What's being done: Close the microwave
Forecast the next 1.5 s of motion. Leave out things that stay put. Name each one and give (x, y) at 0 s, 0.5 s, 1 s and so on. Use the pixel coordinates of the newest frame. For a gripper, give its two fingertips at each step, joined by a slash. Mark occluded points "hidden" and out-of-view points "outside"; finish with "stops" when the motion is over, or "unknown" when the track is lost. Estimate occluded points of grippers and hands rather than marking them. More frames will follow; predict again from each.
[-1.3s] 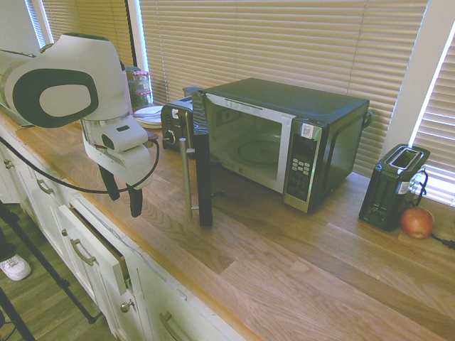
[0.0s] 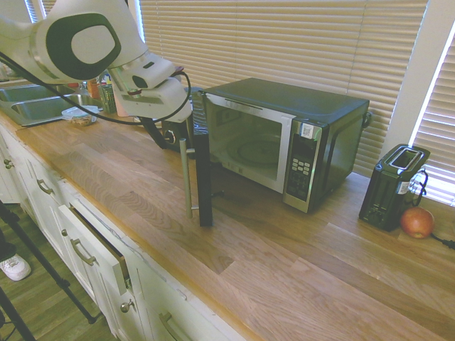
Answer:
black microwave door: (200, 151) (220, 147) (234, 144) (237, 143)
gripper: (186, 151)/(165, 146) (230, 146)/(209, 140) (263, 141)/(241, 136) (254, 140)/(232, 135)

